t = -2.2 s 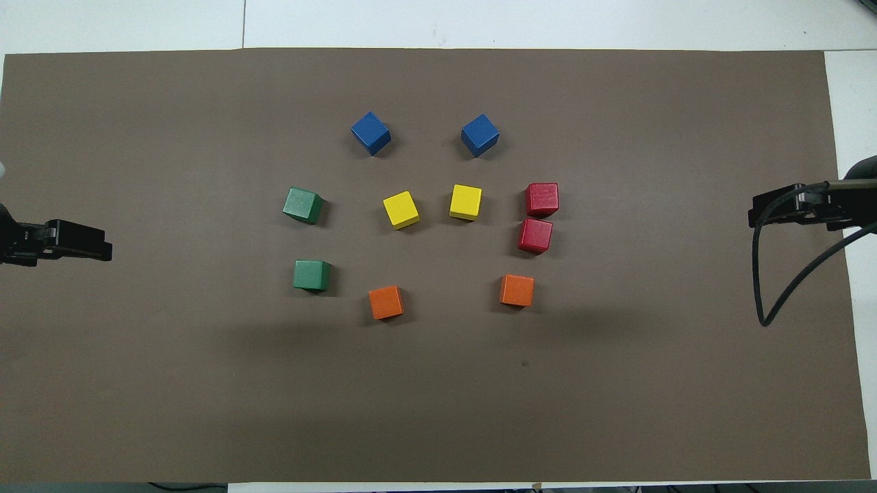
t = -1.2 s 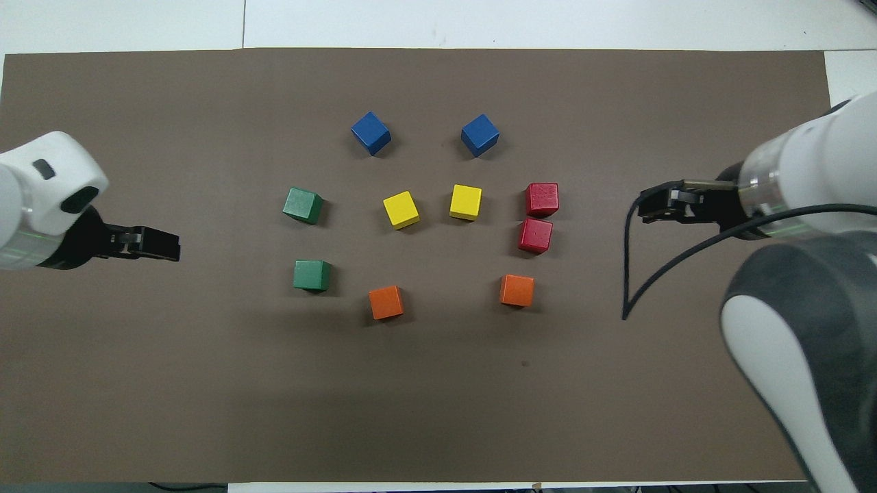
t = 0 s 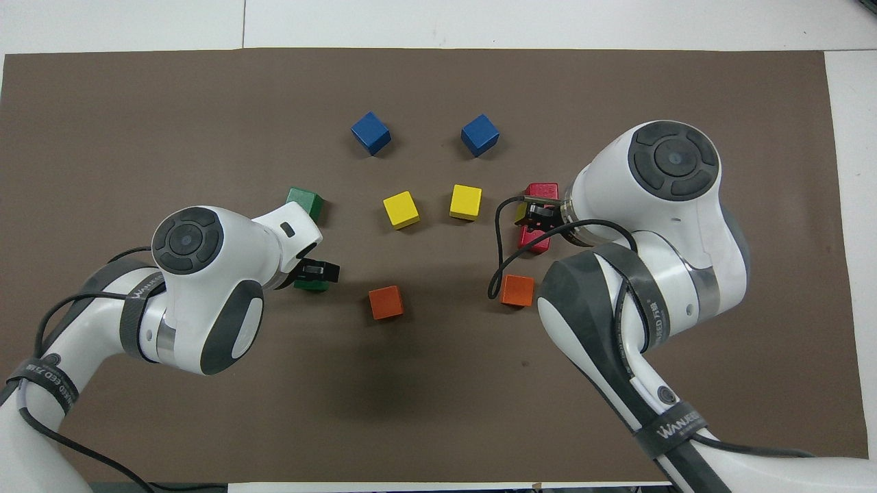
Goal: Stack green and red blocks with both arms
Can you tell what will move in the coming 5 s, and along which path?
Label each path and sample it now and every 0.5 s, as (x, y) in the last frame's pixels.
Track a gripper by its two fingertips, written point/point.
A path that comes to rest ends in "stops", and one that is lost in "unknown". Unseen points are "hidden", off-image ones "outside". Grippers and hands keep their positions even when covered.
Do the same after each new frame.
green block: (311, 275) (311, 275) (311, 275) (309, 275) (264, 264) (133, 273) (114, 280) (126, 283) stops
red block: (534, 236) (534, 236) (534, 236) (534, 236) (534, 236) (534, 236) (536, 237) (567, 219) (637, 200) (697, 192) (690, 199)
robot's left gripper: (325, 271)/(276, 265) (329, 269)/(281, 264) (337, 274)/(295, 269) (330, 275)/(302, 272) (287, 262)/(258, 262) (129, 274)/(99, 272) (136, 282)/(109, 281) (141, 280)/(114, 280) (142, 281)/(108, 281) (123, 239)/(71, 234) (252, 206)/(201, 196)
robot's right gripper: (588, 238)/(533, 225) (583, 241)/(530, 226) (577, 241)/(527, 227) (576, 242)/(527, 228) (570, 243)/(522, 230) (564, 240)/(517, 227) (554, 239)/(520, 229) (567, 231)/(536, 224) (685, 180)/(654, 180) (713, 188)/(683, 190) (703, 198)/(674, 201)

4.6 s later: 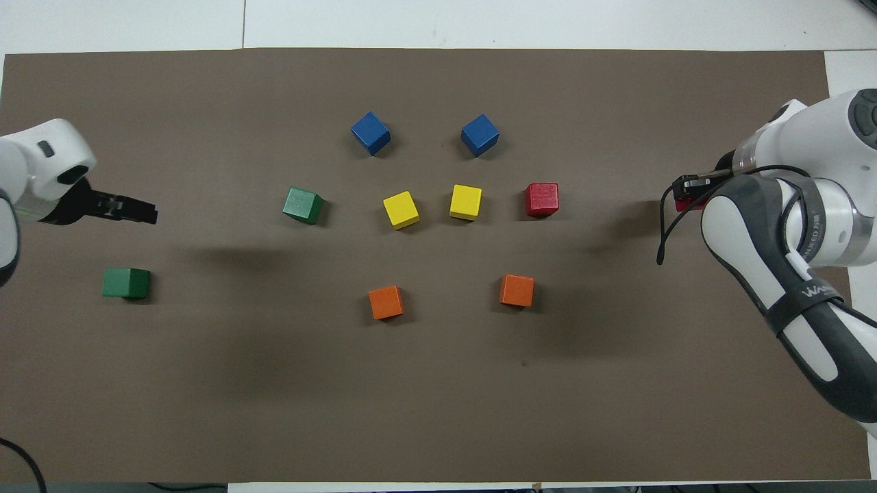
green block: (303, 205) (303, 205) (303, 205) (303, 205) (304, 206) (265, 213) (160, 235) (97, 266) (97, 273) (105, 279) (101, 281)
robot's left gripper: (146, 217)/(91, 210) (275, 207)/(225, 196) (306, 211)/(261, 198) (319, 211)/(276, 198) (322, 213)/(289, 203) (310, 216)/(284, 209) (167, 241)/(136, 238) (111, 270)/(81, 271) (115, 275)/(85, 277) (123, 279)/(94, 281) (118, 282)/(89, 284)
robot's right gripper: (709, 191)/(679, 194) (703, 199)/(675, 201) (698, 204)/(671, 205) (696, 206)/(669, 208) (704, 206)/(664, 209) (730, 184)/(677, 188) (644, 162)/(585, 161) (584, 171)/(530, 170) (573, 180)/(522, 178) (575, 189)/(527, 187) (564, 199)/(525, 198)

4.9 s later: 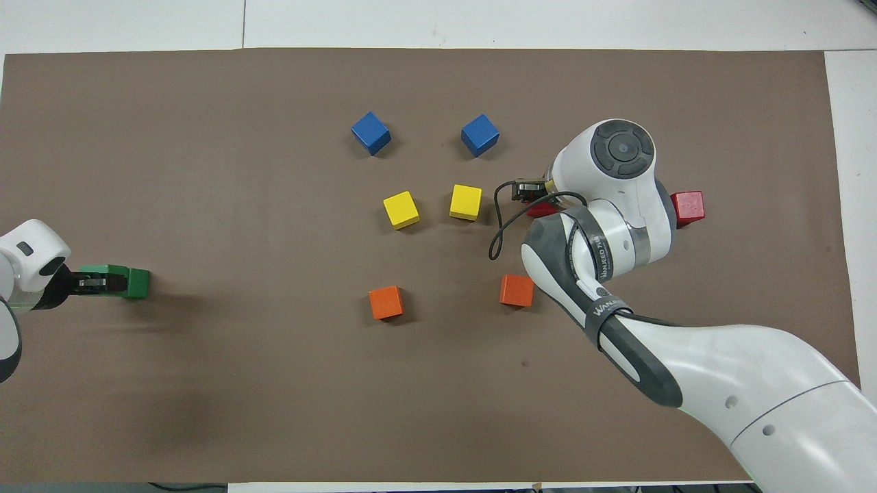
red block: (541, 199) (553, 189) (639, 176) (706, 178) (705, 190) (700, 197) stops
robot's left gripper: (119, 282)/(90, 283) (122, 281)/(75, 283) (101, 271)/(47, 273) (28, 236)/outside (46, 215)/outside (74, 228)/(2, 241) (83, 228)/(11, 239) (81, 224)/(7, 235) (80, 212)/(7, 224) (71, 215)/outside (71, 215)/outside
robot's right gripper: (566, 198)/(525, 196) (561, 200)/(533, 199) (659, 168)/(626, 169) (739, 172)/(707, 175) (718, 185)/(688, 187) (713, 189)/(683, 191) (709, 195)/(679, 197) stops

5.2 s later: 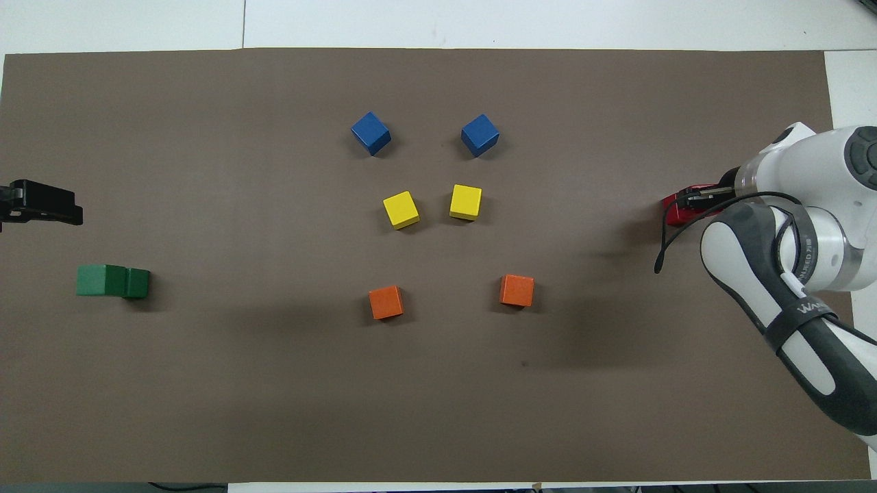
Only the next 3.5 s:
robot's right gripper: (713, 201)/(683, 202) (713, 201)/(683, 203) (713, 202)/(683, 203) (714, 202)/(682, 204) (726, 201)/(676, 204) (766, 179)/(706, 183) (835, 214)/(760, 221) (828, 212)/(755, 219)

